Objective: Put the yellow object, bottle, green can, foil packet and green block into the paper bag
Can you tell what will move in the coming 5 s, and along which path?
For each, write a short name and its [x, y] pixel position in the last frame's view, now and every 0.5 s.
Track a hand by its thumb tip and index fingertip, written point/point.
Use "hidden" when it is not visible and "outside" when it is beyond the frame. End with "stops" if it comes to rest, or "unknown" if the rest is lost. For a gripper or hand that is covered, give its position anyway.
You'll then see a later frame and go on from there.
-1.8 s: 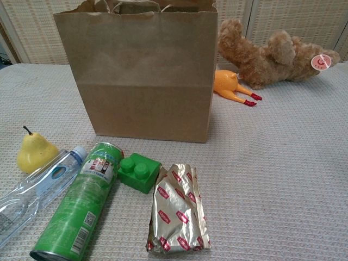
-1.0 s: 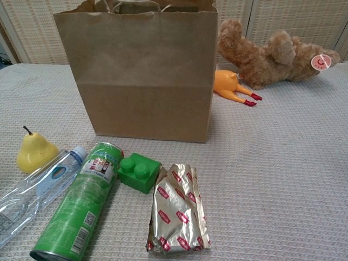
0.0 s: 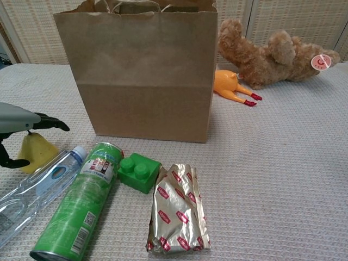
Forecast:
yellow pear: [36, 153] [36, 154] [27, 118] hidden hidden [128, 1] [146, 3] hidden hidden hidden hidden
left robot hand: [29, 163]/[69, 129] [25, 168]/[60, 146] [19, 133]/[49, 111] outside outside [124, 0]/[146, 0] [146, 12]/[163, 0] [121, 1]/[150, 0] [25, 2]/[54, 0] [0, 73]/[26, 40] [3, 139]/[53, 102]

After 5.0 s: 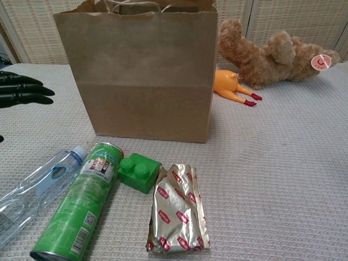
clear plastic bottle: [35, 194] [35, 194] [37, 202] [36, 194] [33, 189] [28, 187] [24, 169] [11, 90] hidden hidden [97, 2]
green chips can: [80, 204] [80, 204] [82, 205] [83, 201] [85, 199] stops
left robot hand: [3, 139]/[53, 102] [9, 179]/[63, 162] [17, 202]/[71, 194] [17, 189]/[70, 183] [15, 180]/[67, 178] [9, 185]/[55, 190] [6, 173]/[46, 175] [2, 81]/[23, 75] outside outside outside

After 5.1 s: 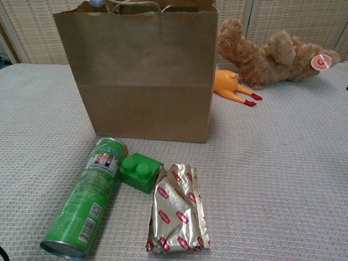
clear plastic bottle: [97, 2] [119, 5] hidden hidden hidden hidden hidden hidden hidden hidden hidden
green chips can: [86, 200] [86, 200] [86, 200] [86, 200] [86, 200] [86, 200] [86, 200] [87, 200] [92, 200] [81, 198] [48, 148]
left robot hand: outside [134, 0]/[152, 0] outside [65, 7]/[92, 0] [0, 30]/[10, 2] [0, 87]/[27, 53] [1, 177]/[54, 158] [46, 204]/[100, 203] [74, 218]/[126, 228] [64, 218]/[117, 227] [31, 171]/[86, 168]

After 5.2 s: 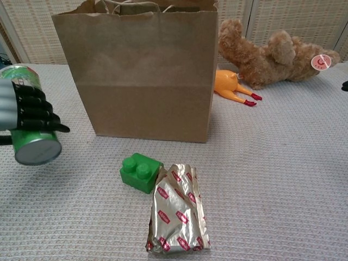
green chips can: [29, 115] [9, 45] [9, 3] hidden [134, 2] [155, 10] [150, 10] hidden hidden hidden hidden
left robot hand: [13, 140]/[69, 130] [0, 57]/[26, 44] outside outside outside [166, 4]/[182, 0] [160, 9]/[178, 0] [160, 3]/[182, 0] outside [0, 63]/[16, 41] [23, 174]/[71, 151]

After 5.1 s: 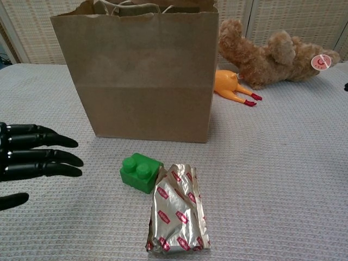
Lipton foil packet: [178, 211] [178, 211] [178, 211] [178, 211] [178, 211] [167, 216] [130, 202] [64, 111] hidden hidden [129, 3]
green toy block: [141, 173] [141, 173] [141, 173] [141, 173] [141, 173] [135, 172] [121, 167] [117, 165] stops
left robot hand: [28, 197]/[82, 173] [59, 235]/[121, 224] [113, 250]/[171, 254] [144, 240]/[204, 246] [147, 223]/[206, 224] [147, 222]/[196, 223] [116, 203]/[157, 203] [45, 124]/[89, 110] outside outside [133, 0]/[158, 0]

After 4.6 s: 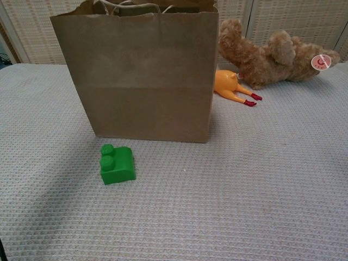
Lipton foil packet: hidden [129, 3] [142, 10] [190, 12] hidden hidden hidden hidden hidden hidden hidden
left robot hand: outside [133, 0]/[158, 0] [159, 5]/[177, 0] [164, 7]/[193, 0] outside outside [3, 77]/[31, 43] [24, 173]/[78, 138] [75, 187]/[132, 168] [100, 183]/[153, 170] [106, 176]/[155, 167]

